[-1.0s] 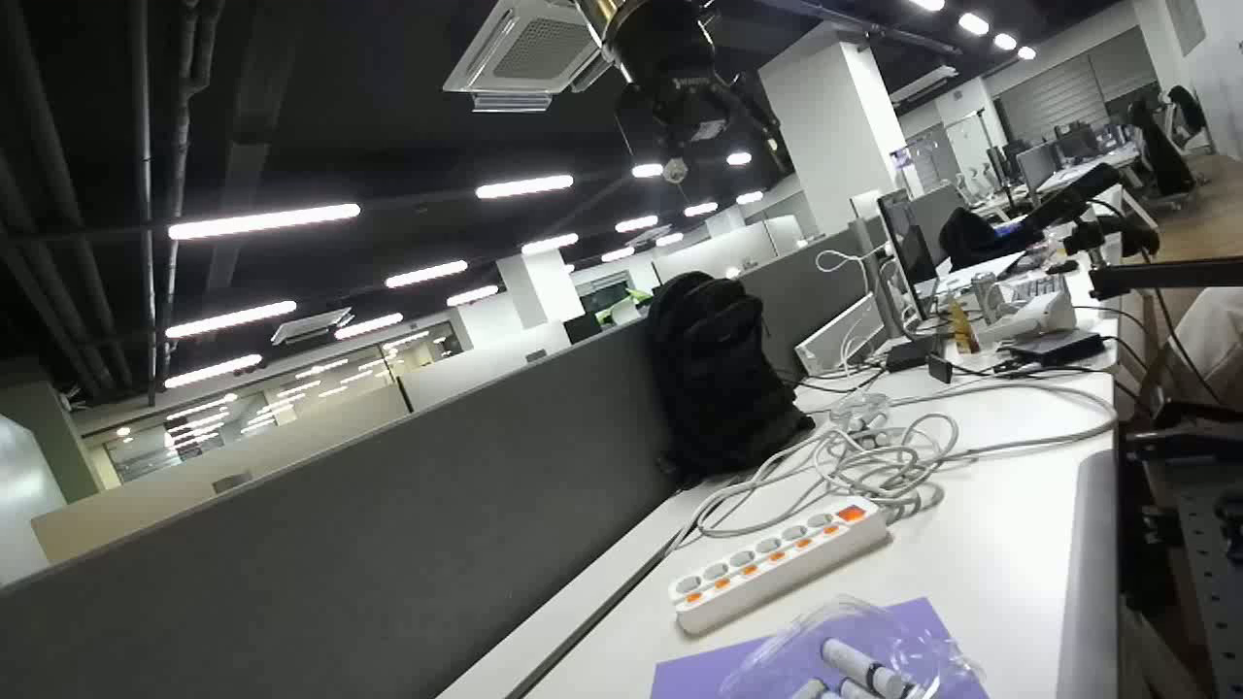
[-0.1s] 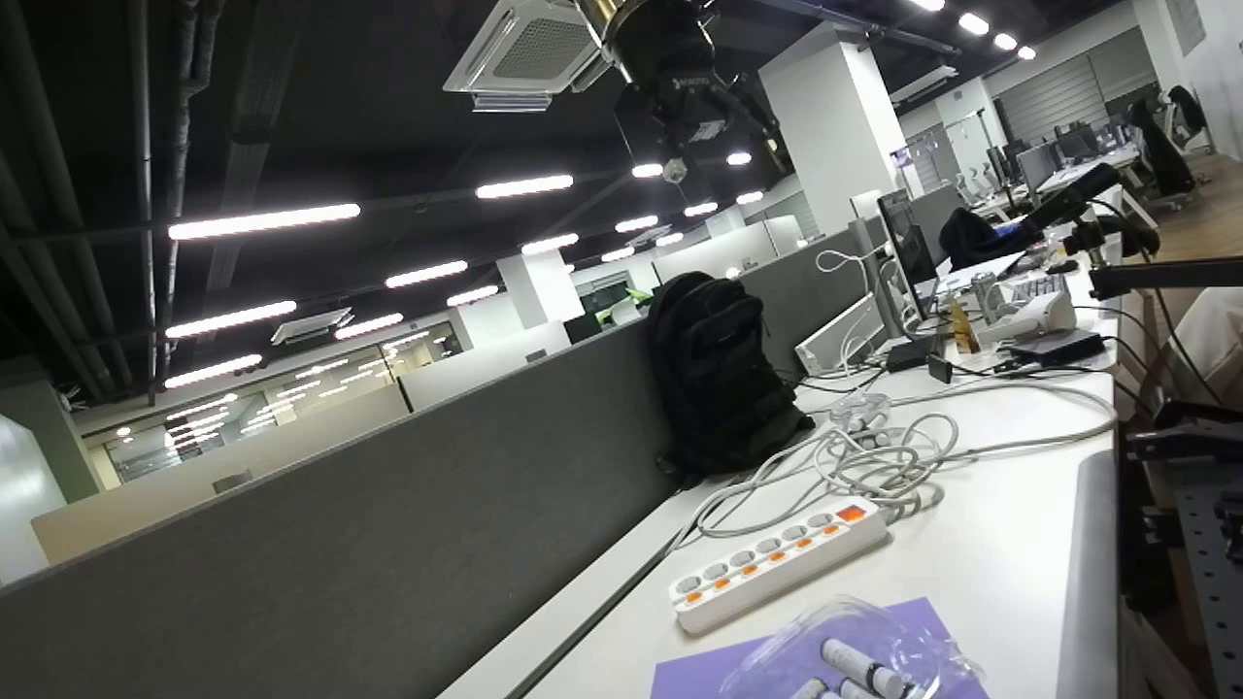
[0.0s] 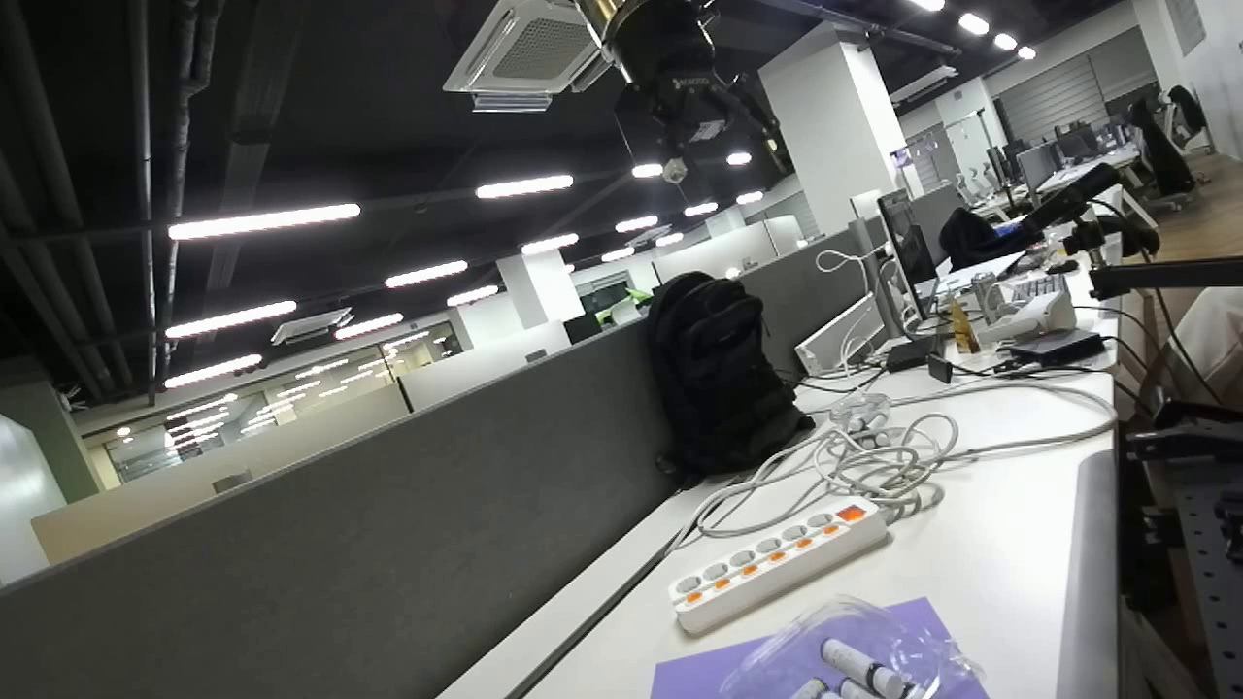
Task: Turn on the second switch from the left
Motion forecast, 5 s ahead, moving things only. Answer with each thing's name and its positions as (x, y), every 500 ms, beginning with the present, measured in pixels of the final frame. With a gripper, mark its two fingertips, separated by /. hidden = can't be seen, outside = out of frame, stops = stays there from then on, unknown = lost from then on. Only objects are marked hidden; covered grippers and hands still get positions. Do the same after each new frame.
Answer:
black robot gripper: (676, 179)/(777, 155) (673, 244)/(743, 232) (695, 348)/(721, 342) (683, 404)/(692, 400) (674, 440)/(682, 438) (667, 476)/(675, 474) (674, 508)/(682, 506) (693, 539)/(702, 537) (702, 564)/(710, 562) (708, 578)/(716, 576) (712, 584)/(720, 582)

